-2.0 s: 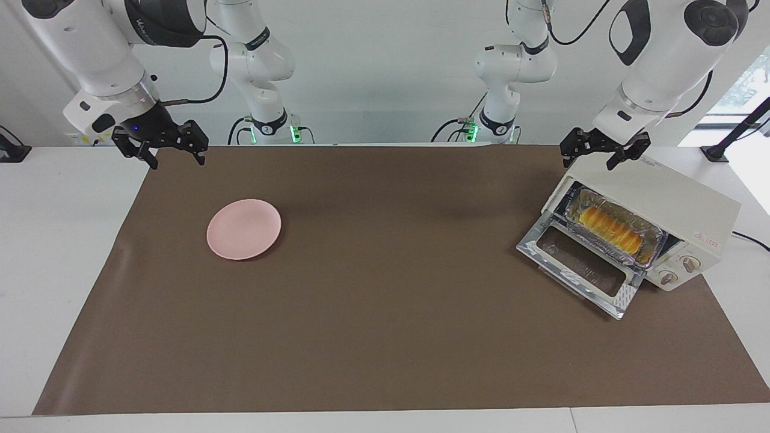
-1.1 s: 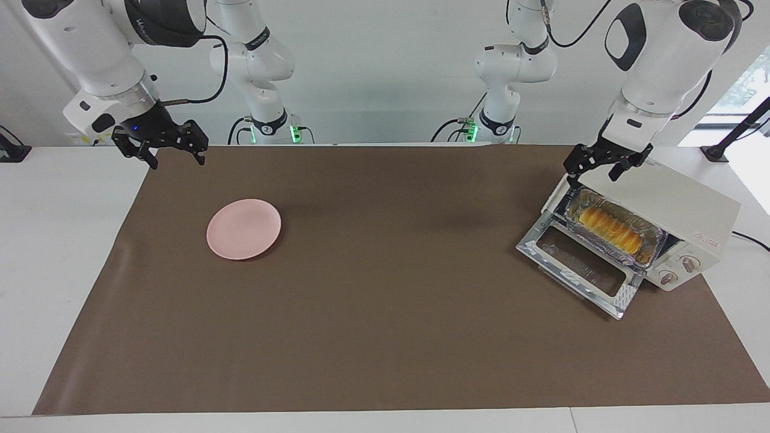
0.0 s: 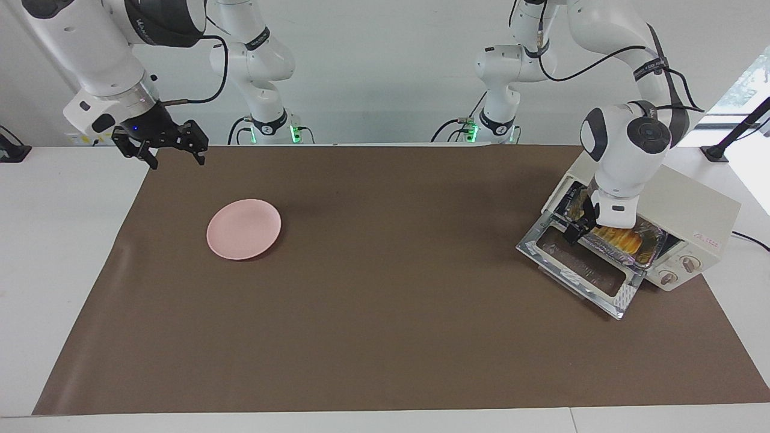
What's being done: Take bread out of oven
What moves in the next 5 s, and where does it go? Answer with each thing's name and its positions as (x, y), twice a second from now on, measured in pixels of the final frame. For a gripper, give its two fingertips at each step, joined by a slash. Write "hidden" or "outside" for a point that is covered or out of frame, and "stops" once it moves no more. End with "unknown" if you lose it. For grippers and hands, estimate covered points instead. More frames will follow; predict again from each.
foil tray: (614, 227) (613, 228) (586, 258) (476, 246) (420, 238) (410, 242) stops
yellow ridged bread: (610, 230) (610, 230) (580, 257) (470, 246) (417, 239) (410, 244) stops
robot's left gripper: (573, 245)/(597, 228) (587, 243)/(591, 239) (553, 246)/(554, 246) (429, 225)/(430, 225) (398, 226)/(400, 226) (408, 226)/(435, 225) (550, 171)/(586, 166) (546, 153)/(583, 150) (547, 156)/(584, 154) (550, 150)/(587, 149) (551, 150)/(588, 149)
robot's right gripper: (157, 165)/(200, 161) (157, 165)/(200, 161) (157, 165)/(200, 161) (157, 165)/(200, 161) (157, 165)/(200, 161) (157, 165)/(200, 161) (148, 162)/(191, 159) (167, 169)/(210, 165) (268, 200)/(307, 200) (351, 233)/(386, 239) (372, 251)/(404, 257)

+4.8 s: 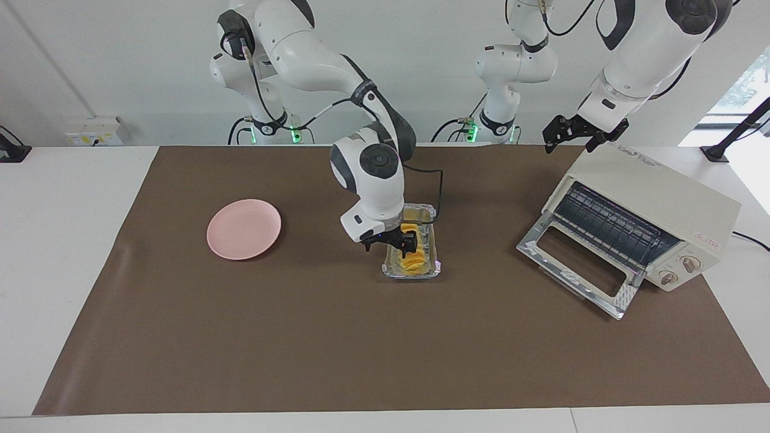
foil tray: (410, 242) (410, 242) (410, 245) (349, 257) (263, 283) (245, 297) stops
yellow ridged bread: (410, 244) (410, 244) (410, 247) (350, 261) (266, 286) (249, 301) (250, 304) (250, 304) (253, 305) (250, 302) (242, 282)
robot's right gripper: (370, 250)/(402, 256) (375, 254)/(397, 257) (387, 258)/(388, 258) (332, 267)/(333, 267) (225, 305)/(225, 305) (220, 322)/(220, 322) (210, 315)/(229, 312) (214, 305)/(253, 300) (233, 306)/(268, 303) (243, 305)/(254, 304) (236, 284)/(241, 283)

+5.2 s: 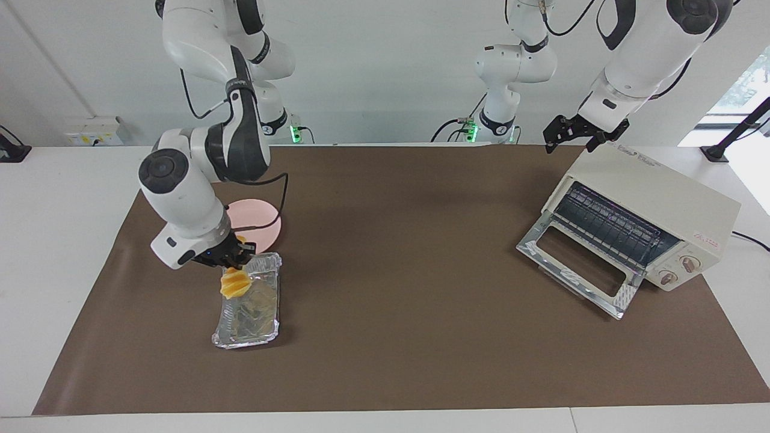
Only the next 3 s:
yellow ridged bread: (237, 268) (247, 232) (255, 228) stops
robot's right gripper: (232, 255)/(238, 254) (246, 229)/(251, 229) (254, 229)/(258, 229) (244, 228)/(266, 227) (213, 216)/(251, 213) (174, 166)/(215, 161) (154, 151)/(197, 147)

